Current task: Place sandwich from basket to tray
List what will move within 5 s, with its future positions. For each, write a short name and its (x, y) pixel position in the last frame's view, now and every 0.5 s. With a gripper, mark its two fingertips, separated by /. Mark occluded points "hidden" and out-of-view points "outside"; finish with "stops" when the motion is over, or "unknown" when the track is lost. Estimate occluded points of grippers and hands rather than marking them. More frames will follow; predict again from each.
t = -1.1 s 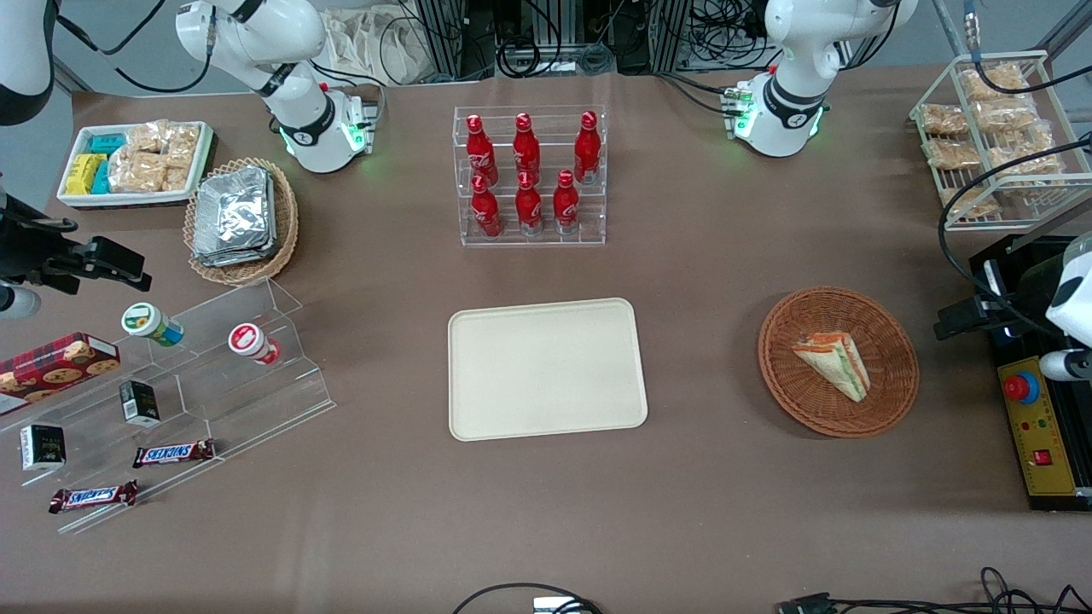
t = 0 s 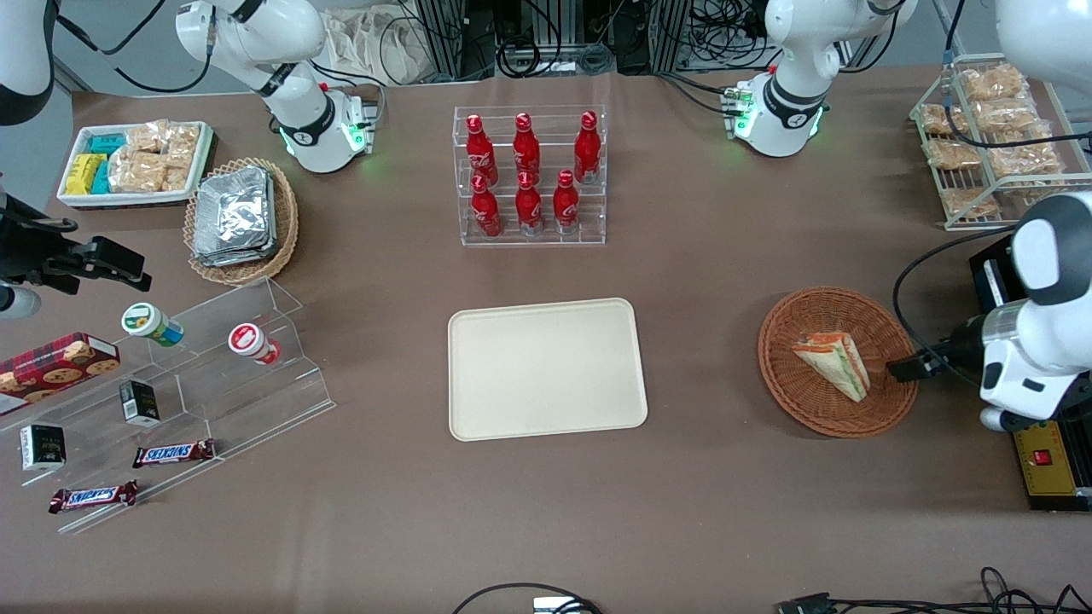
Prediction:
wrapped triangular sandwich: (834, 363) (834, 363) (834, 363) (838, 373) (851, 379) hidden hidden hidden (602, 370) stops
right gripper: (981, 377)/(981, 356) (914, 377)/(920, 356) (848, 377)/(859, 356) (844, 382)/(855, 365) (858, 388)/(868, 370) (816, 385)/(828, 370) (725, 379)/(739, 370) (634, 373)/(650, 370) (594, 372)/(618, 372) (658, 364)/(682, 364) (698, 305)/(721, 305)

